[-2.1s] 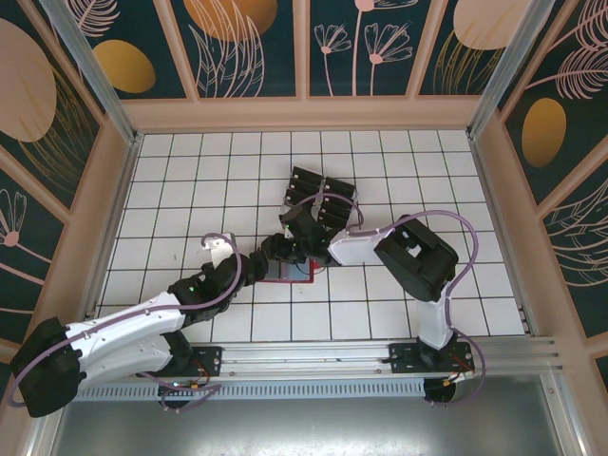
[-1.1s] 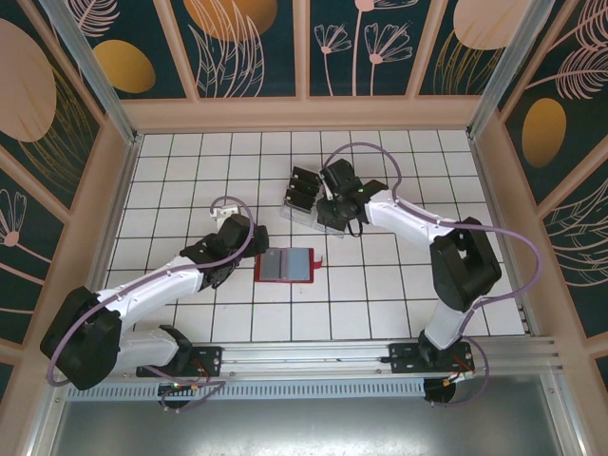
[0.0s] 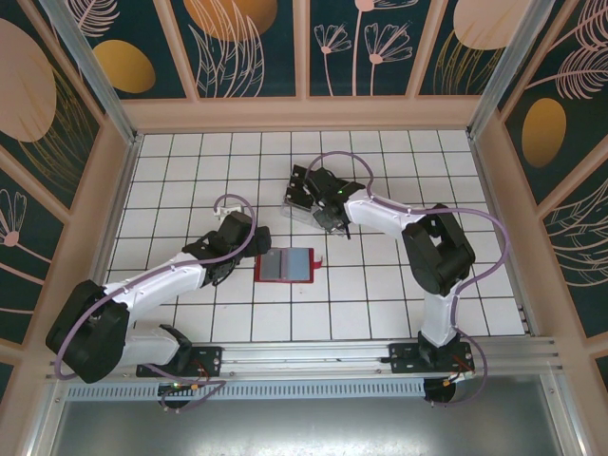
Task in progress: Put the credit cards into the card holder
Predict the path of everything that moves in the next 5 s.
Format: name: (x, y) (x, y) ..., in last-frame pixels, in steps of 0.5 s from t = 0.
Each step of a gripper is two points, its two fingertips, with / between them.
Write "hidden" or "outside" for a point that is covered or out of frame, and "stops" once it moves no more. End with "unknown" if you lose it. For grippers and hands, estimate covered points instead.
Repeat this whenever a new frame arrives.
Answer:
clear stand with black cards: (319, 200) (324, 197) (328, 194) stops
black credit card: (327, 219) (323, 215) (320, 211) (309, 230) (296, 256) (293, 254) (291, 253) (291, 254) stops
robot's left gripper: (229, 238)/(261, 233) (229, 237)/(262, 233) (229, 237)/(262, 233) (225, 249)/(257, 245) (227, 262)/(259, 260) (227, 263)/(260, 262) (225, 265)/(258, 264) stops
robot's right gripper: (334, 216)/(337, 214) (333, 215)/(333, 215) (329, 205)/(329, 205) (305, 217)/(305, 217) (304, 256)/(304, 256) (300, 254)/(300, 254) (300, 256)/(300, 256) stops

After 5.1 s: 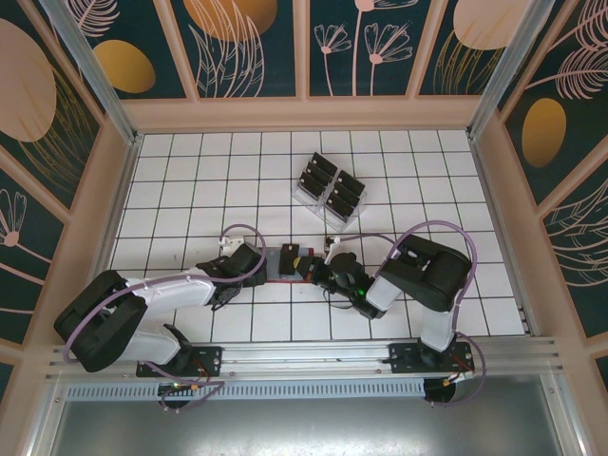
black credit card: (289, 259) (288, 263) (287, 265) (283, 265) (277, 264) (275, 264) (274, 264) (272, 264) (268, 264) stops
robot's left gripper: (224, 269)/(256, 266) (224, 269)/(256, 266) (224, 269)/(256, 266) (224, 269)/(256, 266) (223, 269)/(256, 266) (222, 254)/(255, 249) (215, 258)/(249, 253) (213, 268)/(246, 264) (213, 270)/(246, 265) (213, 270)/(246, 265) (213, 261)/(246, 255)
robot's right gripper: (297, 260)/(297, 260) (296, 263)/(296, 263) (297, 266)/(297, 266) (292, 266)/(292, 266) (285, 265)/(286, 265) (278, 256)/(288, 258) (282, 259)/(289, 260) (282, 261)/(285, 261) (277, 260)/(278, 260) (268, 261)/(275, 261) (278, 264)/(288, 265)

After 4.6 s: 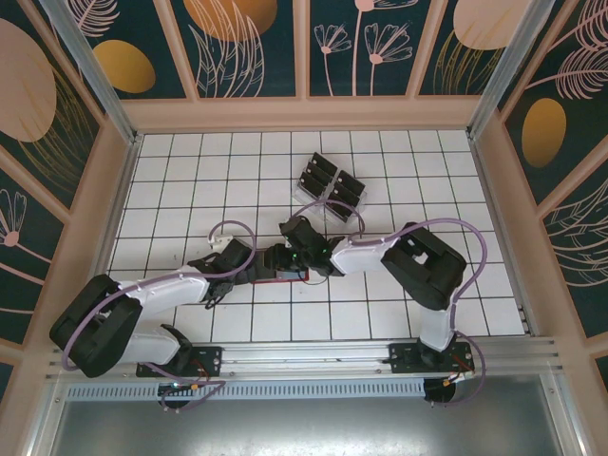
robot's left gripper: (214, 270)/(247, 265) (214, 258)/(247, 252) (227, 253)/(260, 250) (235, 259)/(268, 256) (235, 266)/(268, 264) (244, 266)/(276, 266) (245, 269)/(277, 270) (244, 268)/(276, 269) (244, 268)/(276, 269) (242, 269)/(275, 269) (229, 256)/(263, 251)
robot's right gripper: (267, 260)/(276, 261) (280, 261)/(290, 262) (286, 246)/(298, 244) (288, 252)/(299, 250) (280, 253)/(291, 253) (280, 252)/(290, 253) (280, 252)/(290, 253) (288, 246)/(298, 248) (289, 251)/(300, 253) (280, 248)/(290, 249) (259, 238)/(269, 239)

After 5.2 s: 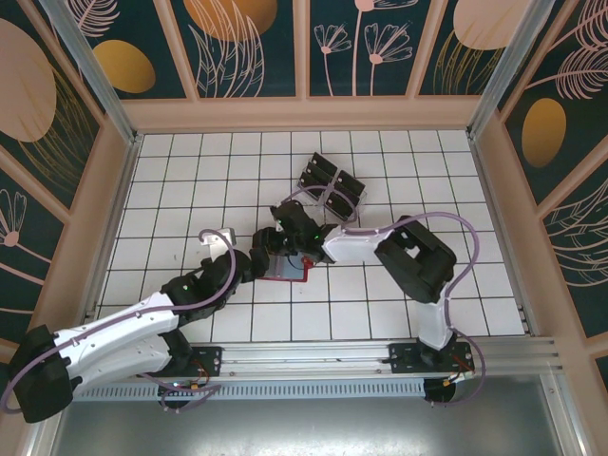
black credit card: (339, 207) (339, 207) (339, 207) (339, 207) (338, 207) (333, 205) (329, 200) (320, 205) (319, 222) (323, 232) (325, 233)
robot's left gripper: (226, 256)/(259, 249) (226, 259)/(258, 252) (236, 249)/(270, 245) (221, 239)/(254, 234) (223, 239)/(256, 235) (223, 241)/(256, 236) (223, 241)/(256, 236) (223, 248)/(256, 244) (236, 253)/(267, 249) (244, 258)/(274, 253) (253, 261)/(283, 257)
robot's right gripper: (255, 243)/(265, 244) (255, 245)/(265, 246) (312, 192)/(324, 192) (334, 198)/(346, 195) (335, 203)/(344, 199) (336, 200)/(338, 199) (332, 198)/(332, 198) (319, 190)/(319, 190) (321, 222)/(321, 222) (326, 229)/(327, 229) (330, 228)/(330, 228)

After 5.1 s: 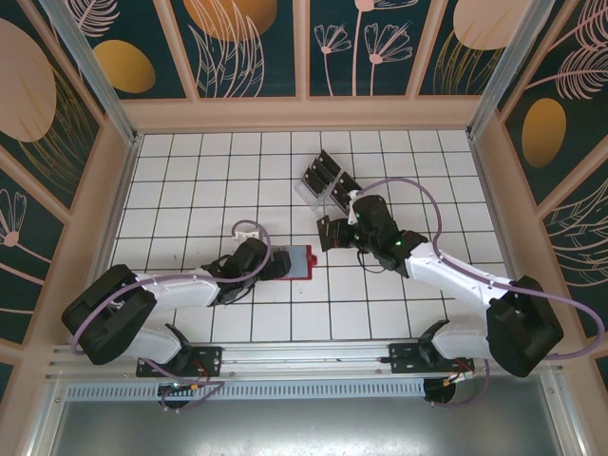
black credit card: (326, 234) (321, 240) (301, 249) (295, 251) (293, 251) (290, 252) (287, 253) (284, 254) (285, 258) stops
robot's left gripper: (255, 262)/(284, 258) (244, 258)/(275, 254) (230, 264)/(263, 261) (229, 266)/(261, 262) stops
robot's right gripper: (330, 228)/(330, 228) (325, 236)/(325, 236) (309, 244)/(309, 244) (303, 246)/(303, 246) (299, 247)/(299, 247) (296, 247)/(296, 247) (294, 249)/(294, 249) (292, 250)/(292, 250) (292, 254)/(292, 254) stops

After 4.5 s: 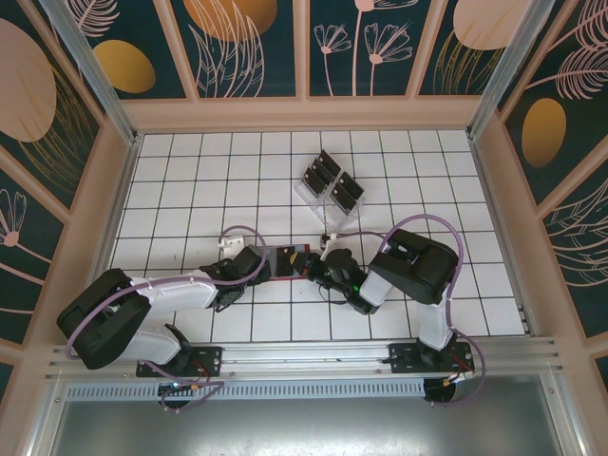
red card holder: (282, 262) (282, 262) (282, 262) (282, 262) (282, 262) (282, 262) (279, 264) (274, 266) (277, 266) (290, 265) (298, 264)
black credit card: (285, 261) (281, 261) (277, 260) (275, 261) (275, 261) (275, 261) (271, 264) (267, 266) (268, 268) (279, 266) (287, 265)
robot's left gripper: (228, 269)/(260, 263) (228, 269)/(260, 263) (228, 269)/(259, 263) (225, 266)/(257, 259) (220, 259)/(251, 249) (215, 269)/(247, 261) (214, 273)/(246, 264) (214, 273)/(246, 264) (214, 272)/(246, 264) (219, 268)/(251, 261) (226, 264)/(257, 258)
robot's right gripper: (293, 257)/(294, 257) (292, 257)/(292, 257) (286, 257)/(286, 257) (278, 250)/(285, 253) (282, 249)/(290, 250) (284, 253)/(289, 254) (280, 254)/(283, 255) (274, 257)/(276, 257) (266, 260)/(275, 261) (289, 255)/(298, 257) (291, 258)/(300, 260)

